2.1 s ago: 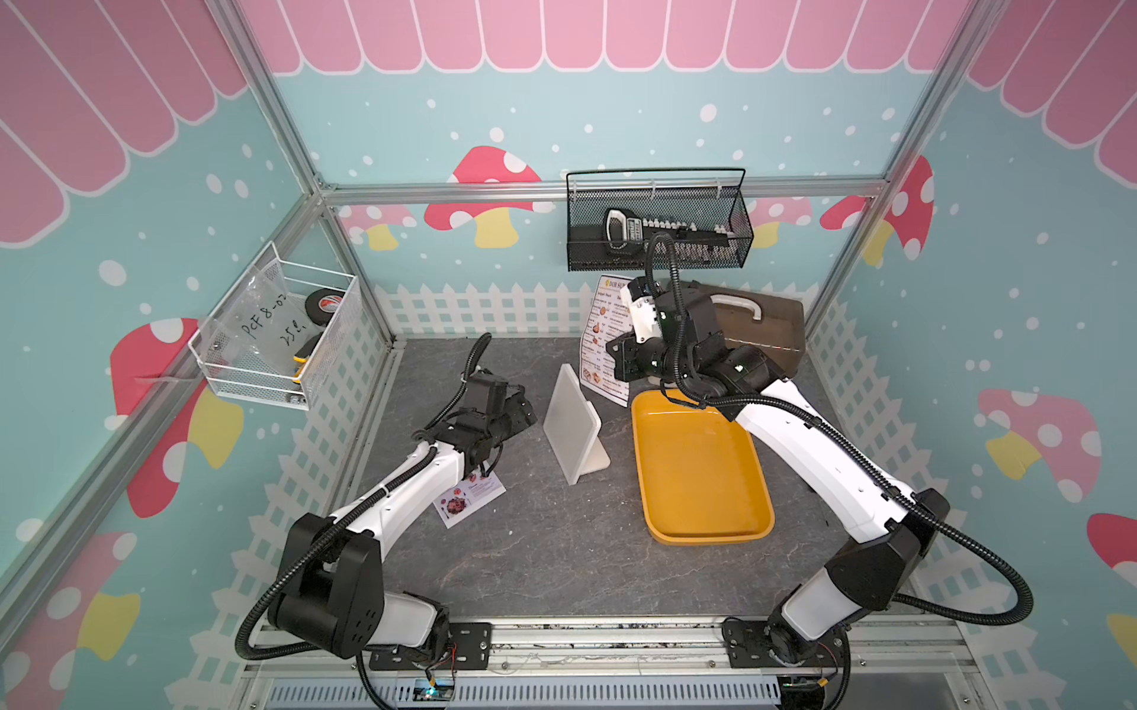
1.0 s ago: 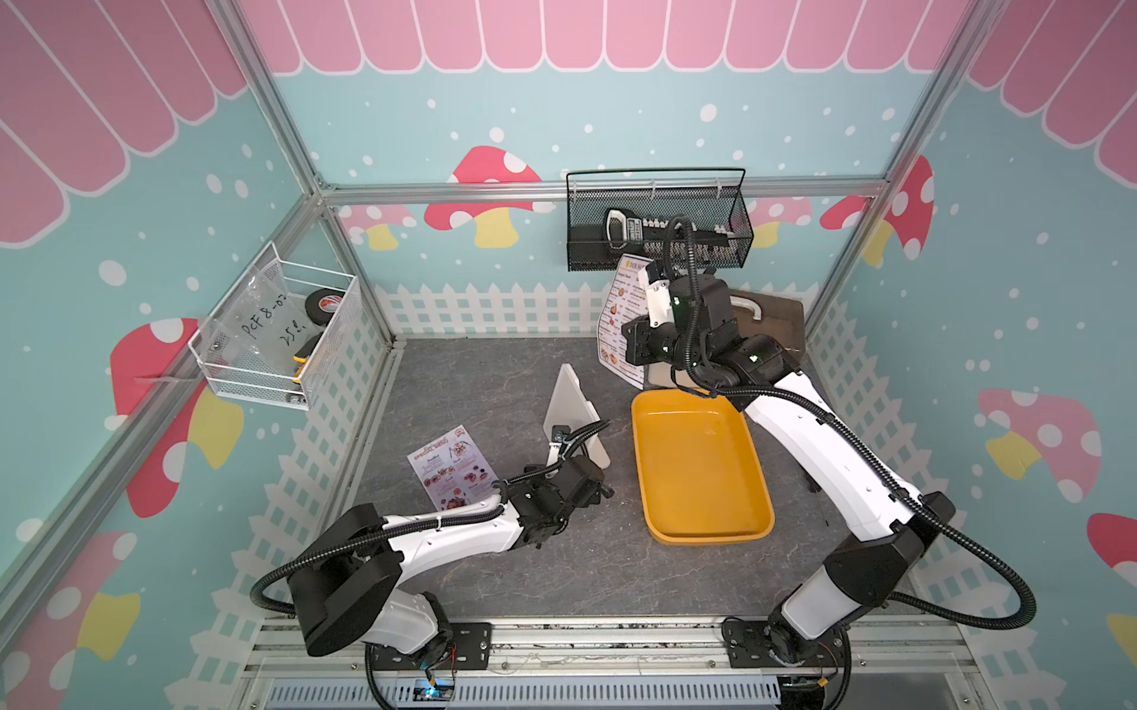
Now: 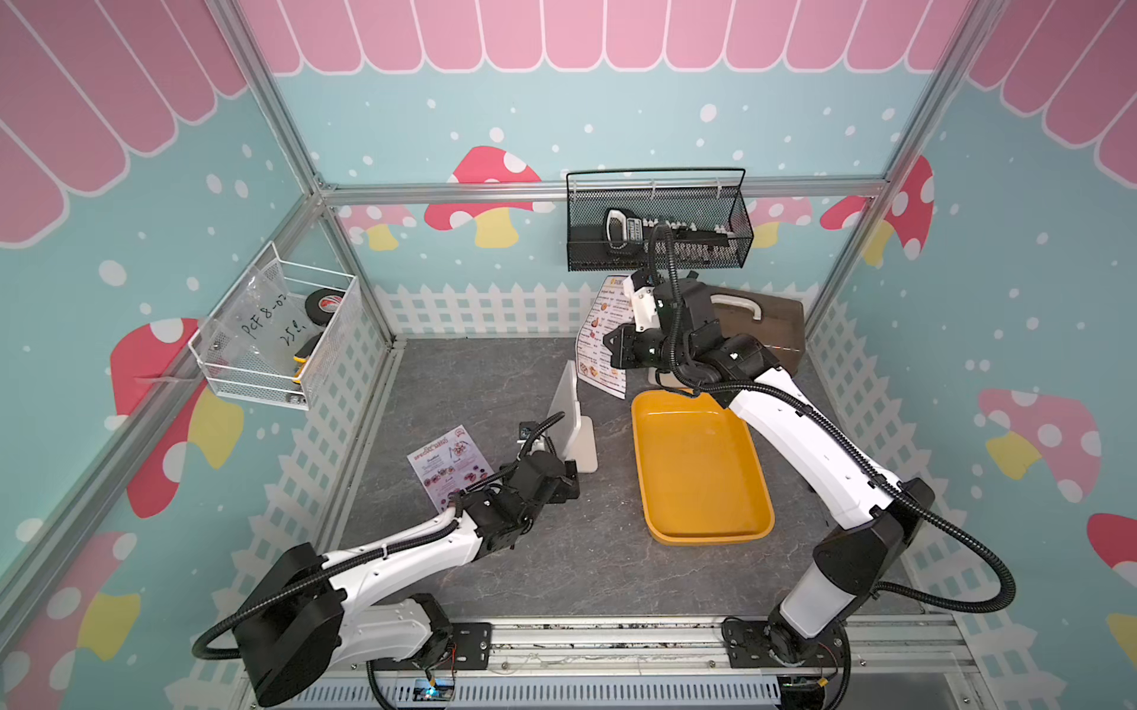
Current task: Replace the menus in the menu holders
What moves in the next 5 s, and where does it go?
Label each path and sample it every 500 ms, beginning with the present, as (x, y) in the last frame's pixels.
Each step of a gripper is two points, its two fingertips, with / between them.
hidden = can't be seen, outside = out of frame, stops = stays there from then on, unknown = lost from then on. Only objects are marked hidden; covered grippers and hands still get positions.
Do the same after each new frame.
white printed menu sheet: (608, 335) (604, 342) (604, 343) (604, 343) (602, 347) (597, 354) (590, 363) (585, 366) stops
robot's left gripper: (530, 464)/(574, 463) (504, 447)/(548, 438) (498, 447)/(542, 437) (495, 447)/(539, 436) (494, 446)/(538, 436) (493, 444)/(537, 433) (490, 429)/(532, 415) (490, 424)/(531, 408) stops
robot's right gripper: (605, 339)/(606, 339) (602, 340)/(603, 340) (603, 339)/(604, 339) (602, 340)/(603, 340) (601, 343)/(602, 343) (597, 349)/(598, 349) (586, 358)/(586, 358) (584, 359)/(585, 359) (583, 359)/(584, 359) (580, 361)/(581, 361) (579, 367)/(580, 368)

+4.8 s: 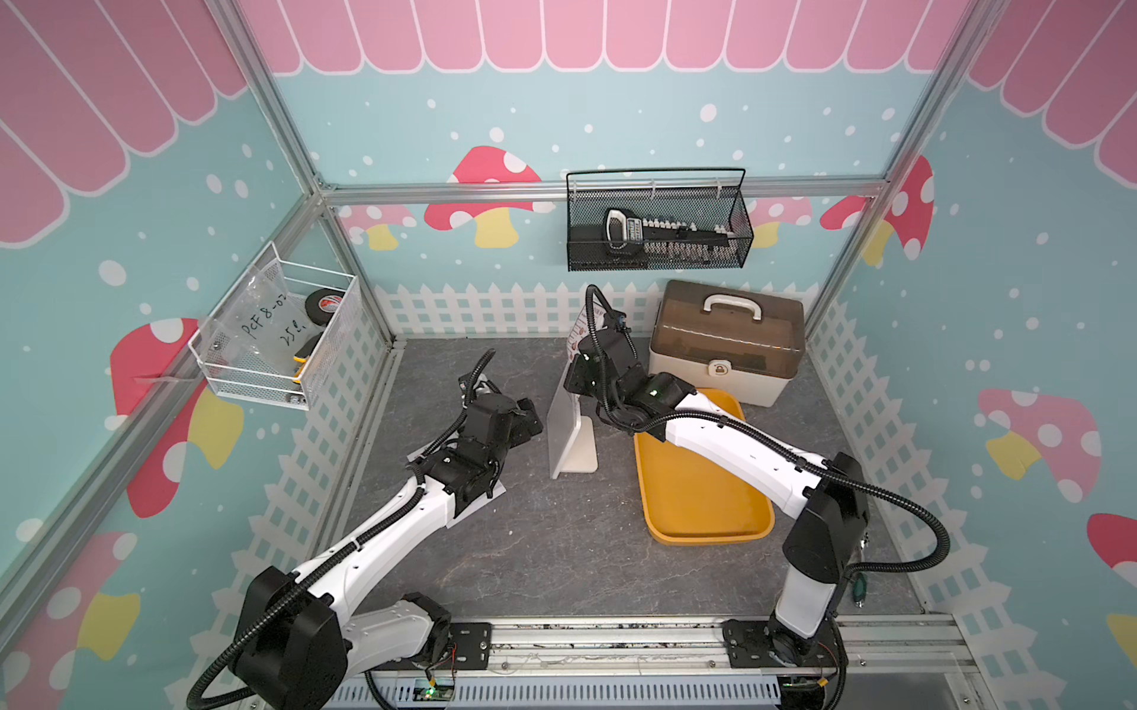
robot's right gripper: (578, 363)/(579, 363) (581, 373)/(582, 374) (581, 375)/(582, 375) (585, 372)/(586, 372) (586, 378)/(587, 378) (589, 374)/(591, 375) (587, 379)/(588, 379) (588, 380)/(589, 380) (583, 381)/(585, 381) (587, 386)/(588, 386) (585, 392)/(586, 392)

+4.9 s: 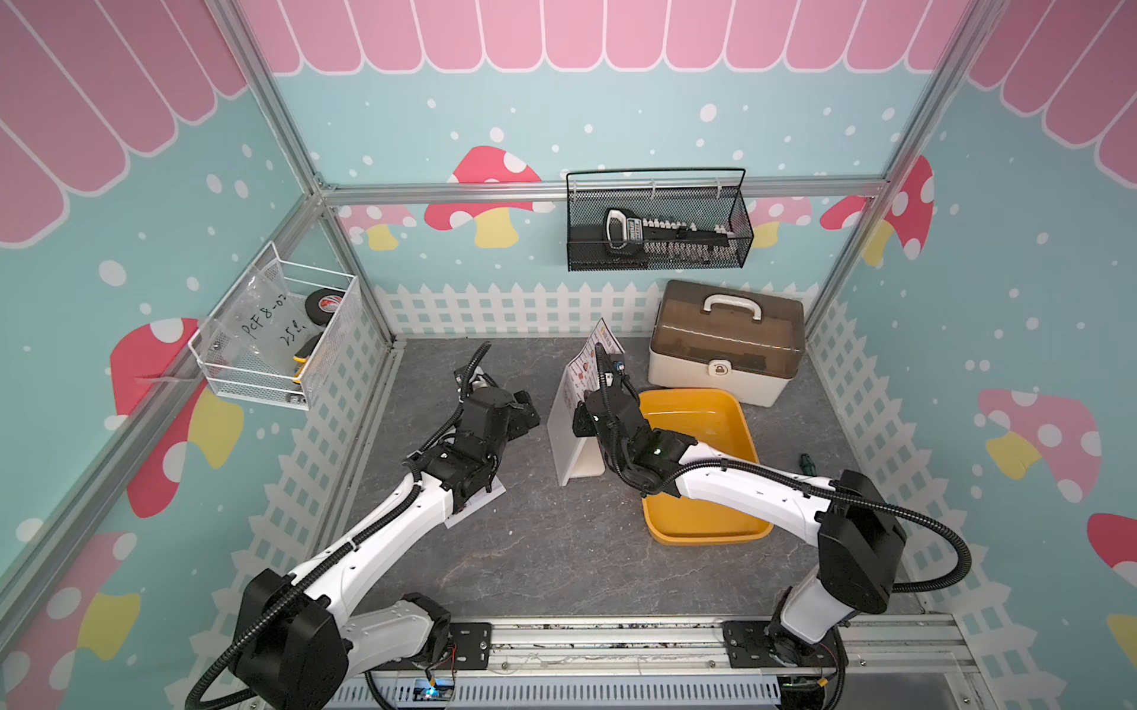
white printed menu sheet: (592, 369) (595, 369) (592, 369) (593, 369) (592, 367) (590, 370) (589, 372) (586, 379) (570, 410) stops
robot's right gripper: (586, 393)/(587, 393) (579, 392)/(593, 391) (584, 377)/(606, 376) (595, 368)/(609, 368) (600, 368)/(602, 368) (594, 370)/(596, 370) (588, 377)/(590, 377) (584, 380)/(589, 380) (575, 391)/(590, 391) (582, 382)/(597, 381) (576, 381)/(582, 380)

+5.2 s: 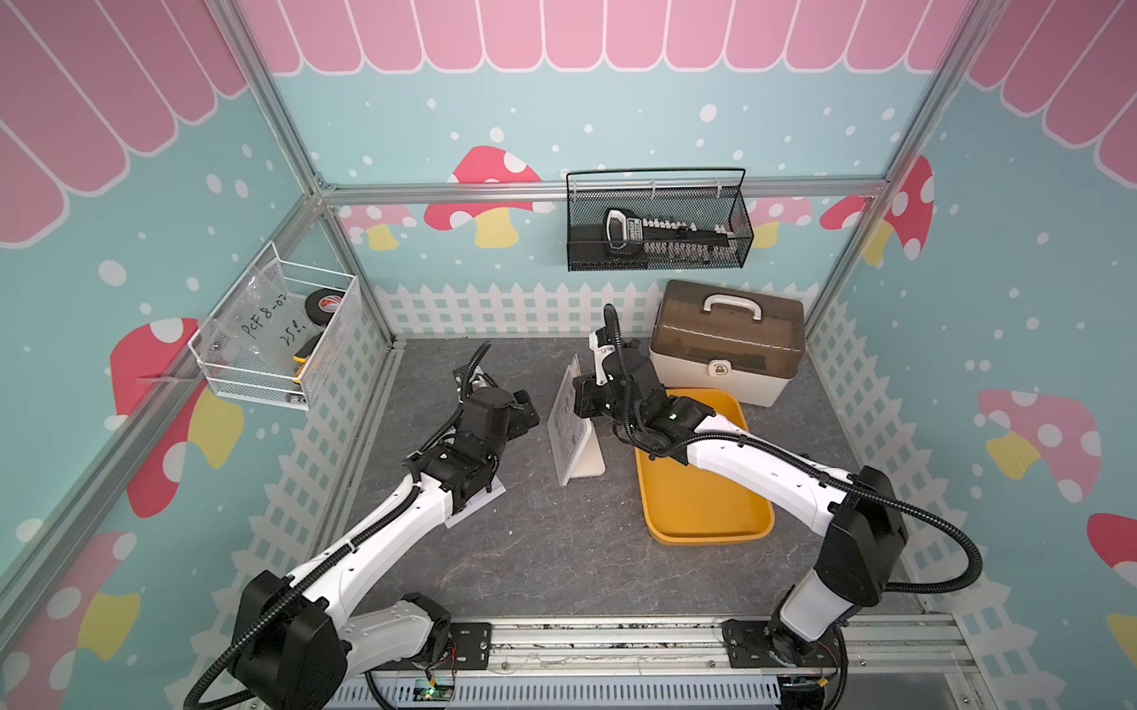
robot's right gripper: (574, 380)/(576, 380) (577, 382)/(579, 382) (577, 382)/(578, 382) (572, 390)/(573, 390) (570, 391)/(574, 390) (579, 388)/(581, 388) (583, 400)/(583, 400) (585, 404)/(586, 404) (589, 406)/(590, 406) stops

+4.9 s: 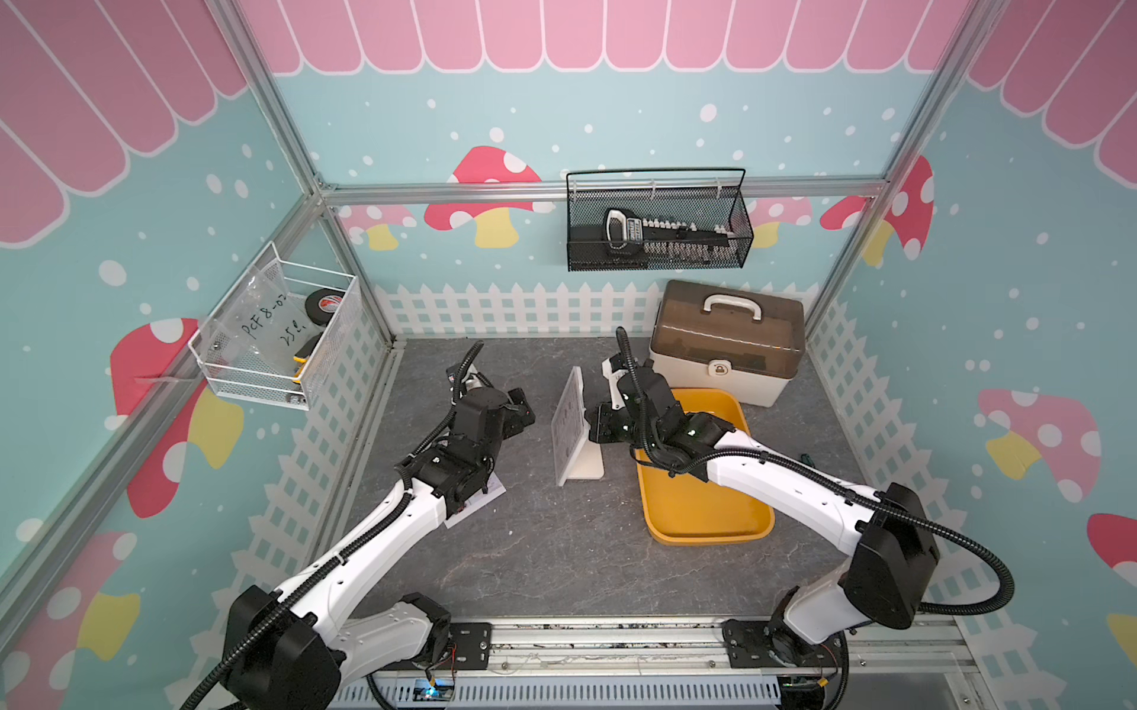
robot's right gripper: (586, 413)/(587, 413) (584, 415)/(585, 415) (586, 418)/(587, 418) (583, 419)/(584, 419) (583, 421)/(584, 421) (584, 423)/(585, 423) (583, 426)/(590, 425) (581, 425)/(604, 422) (572, 441)/(589, 439) (578, 434)/(584, 432) (587, 415)/(591, 412)

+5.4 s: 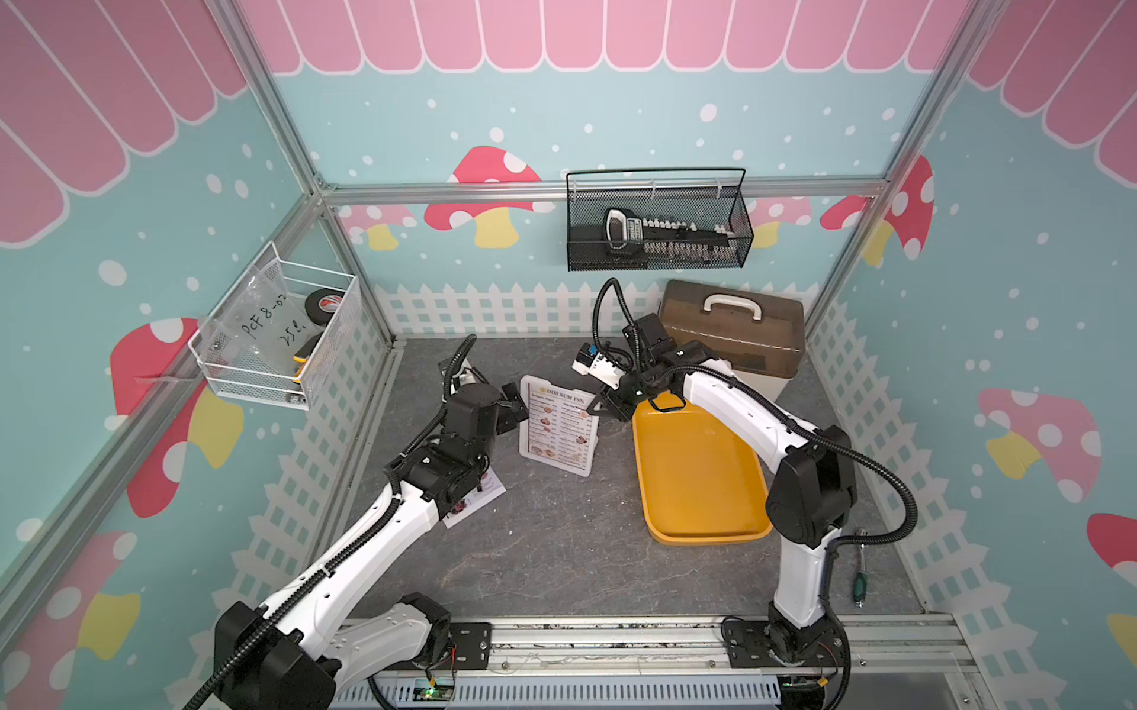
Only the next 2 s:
robot's left gripper: (469, 403)/(514, 386) (461, 396)/(506, 379) (436, 392)/(482, 373) (419, 427)/(462, 419) (436, 433)/(479, 428)
robot's right gripper: (589, 412)/(592, 406) (592, 407)/(594, 398) (600, 425)/(605, 390) (685, 416)/(722, 394) (714, 447)/(756, 437)

